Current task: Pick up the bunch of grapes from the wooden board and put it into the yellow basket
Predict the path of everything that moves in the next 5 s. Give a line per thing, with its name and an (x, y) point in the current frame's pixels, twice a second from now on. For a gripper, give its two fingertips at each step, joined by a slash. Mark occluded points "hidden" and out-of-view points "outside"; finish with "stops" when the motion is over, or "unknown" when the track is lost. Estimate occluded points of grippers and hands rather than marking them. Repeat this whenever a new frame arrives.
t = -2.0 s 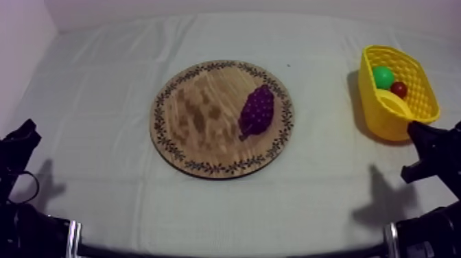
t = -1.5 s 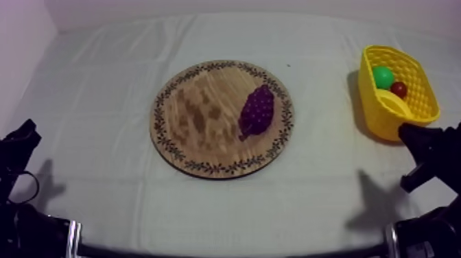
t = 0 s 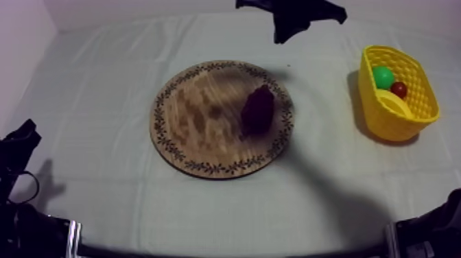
purple grape bunch: (257, 112) (257, 112) (257, 112) (257, 112) (257, 112) (257, 112) (257, 112) (257, 111) (264, 89) (292, 46) (334, 19)
robot's right gripper: (283, 37)/(283, 37) (268, 41)/(309, 37) (273, 38)/(325, 37) (263, 68)/(315, 65) (251, 92)/(302, 90) (244, 106)/(292, 103) (240, 113)/(286, 110) (244, 114)/(278, 112) (248, 99)/(282, 96) (273, 51)/(307, 47) (314, 18)/(346, 13)

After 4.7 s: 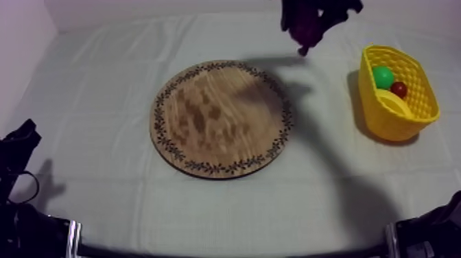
purple grape bunch: (307, 26) (353, 25) (402, 40) (416, 60) (405, 84) (394, 107) stops
robot's right gripper: (289, 30)/(323, 26) (333, 24)/(363, 19) (385, 35)/(414, 34) (419, 52)/(445, 53) (404, 80)/(431, 79) (389, 87)/(425, 86) (402, 68)/(432, 70) (426, 46)/(445, 49) (442, 62)/(446, 62) (436, 91)/(437, 91) (422, 124)/(422, 124)

